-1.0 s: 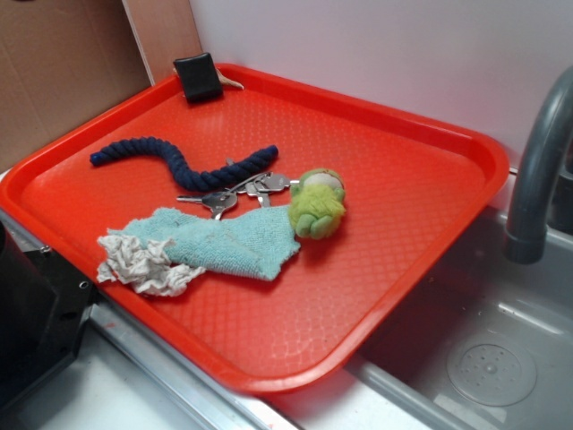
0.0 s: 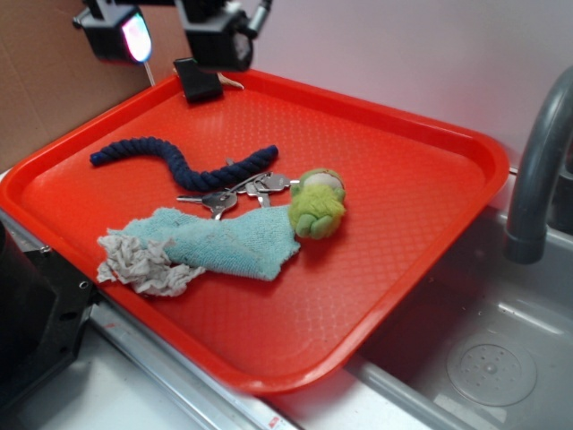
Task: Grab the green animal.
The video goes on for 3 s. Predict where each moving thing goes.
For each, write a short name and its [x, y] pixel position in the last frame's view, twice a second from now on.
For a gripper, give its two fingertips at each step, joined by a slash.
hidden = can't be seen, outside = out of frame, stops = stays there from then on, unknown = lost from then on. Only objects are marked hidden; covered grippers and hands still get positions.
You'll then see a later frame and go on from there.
green plush animal: [317, 203] [317, 203] [317, 203] [315, 203] [312, 202] [271, 112] [230, 22]
robot's right gripper: [144, 62]/[223, 64] [162, 78]/[243, 74] [254, 173]/[331, 170] [283, 221]/[359, 220] [299, 216]/[351, 223] [302, 185]/[340, 201] [228, 37]/[267, 43]

